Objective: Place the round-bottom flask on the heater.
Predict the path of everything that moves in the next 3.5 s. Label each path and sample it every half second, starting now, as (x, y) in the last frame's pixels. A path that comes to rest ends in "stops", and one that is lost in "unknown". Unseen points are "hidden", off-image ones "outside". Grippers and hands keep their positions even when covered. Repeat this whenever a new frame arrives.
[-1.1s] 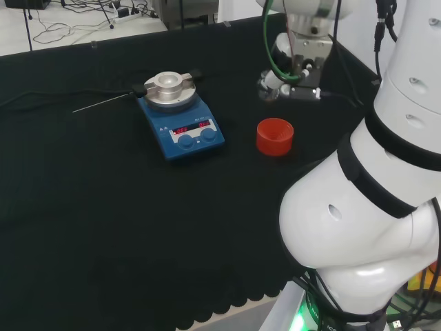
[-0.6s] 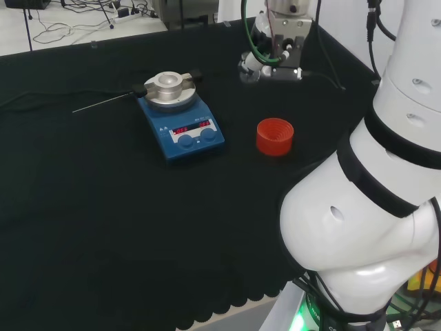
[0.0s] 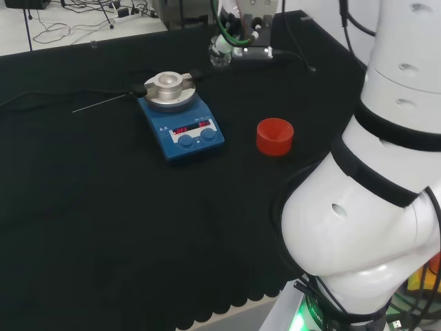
clear glass round-bottom flask: (220, 55) (195, 55) (177, 59) (170, 67) (168, 74) stops
robot's hand: (221, 48) (194, 46) (175, 50) (170, 60) (168, 67) (168, 69) (165, 58) (170, 53)

